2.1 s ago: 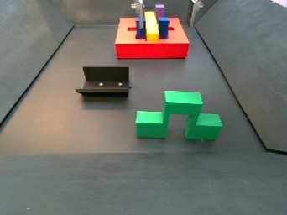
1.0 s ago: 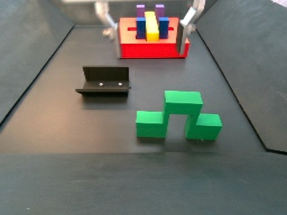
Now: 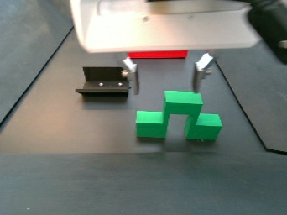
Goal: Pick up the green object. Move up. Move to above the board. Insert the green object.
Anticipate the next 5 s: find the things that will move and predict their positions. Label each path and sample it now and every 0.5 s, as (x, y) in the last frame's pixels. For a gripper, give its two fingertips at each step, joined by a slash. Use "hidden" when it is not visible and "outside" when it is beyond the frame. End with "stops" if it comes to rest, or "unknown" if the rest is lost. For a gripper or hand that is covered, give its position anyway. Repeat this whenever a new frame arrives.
green arch-shaped block: (179, 117) (179, 117) (179, 117) (179, 117) (182, 117) (183, 117) (183, 117) (183, 117) (185, 116) (186, 114) (187, 112)
gripper: (137, 89)/(190, 89) (153, 92)/(205, 92) (154, 96)/(201, 95) (160, 104)/(208, 103) (166, 107)/(212, 107) (165, 107)/(211, 106) (165, 106)/(211, 106) (165, 106)/(210, 106) (177, 104)/(198, 104) (179, 105)/(200, 105) (176, 101)/(197, 102)

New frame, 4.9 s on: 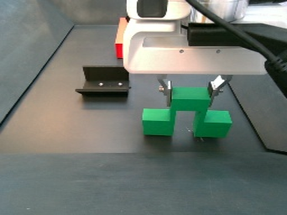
green arch-shaped block: (187, 114) (188, 104) (207, 46) (207, 2) (178, 0) hidden hidden hidden hidden (143, 1) (143, 3)
gripper: (176, 102)/(197, 103) (177, 89)/(200, 90) (193, 18)/(224, 19) outside outside outside outside outside outside outside outside

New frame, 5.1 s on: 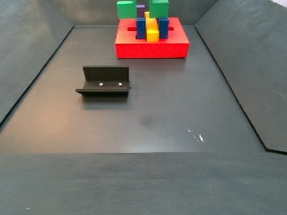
green arch-shaped block: (143, 4) (150, 7) (152, 11) (152, 14) (152, 17) (150, 17) (150, 17) (150, 17) (150, 17) (150, 18) (150, 22)
gripper: outside outside (145, 1)/(157, 0) (145, 3)/(156, 2) (145, 5)/(156, 5) (142, 6)/(154, 5) (142, 6)/(153, 5) (145, 5)/(156, 5) (143, 5)/(154, 5) (143, 6)/(154, 6) (143, 12)/(154, 12)

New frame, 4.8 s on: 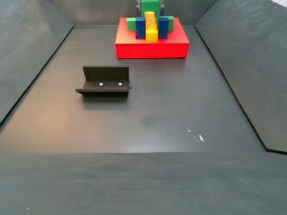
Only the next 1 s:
green arch-shaped block: (150, 19) (150, 26) (150, 27)
gripper: (143, 8)/(154, 8) (144, 17)/(154, 17) (144, 19)/(154, 19)

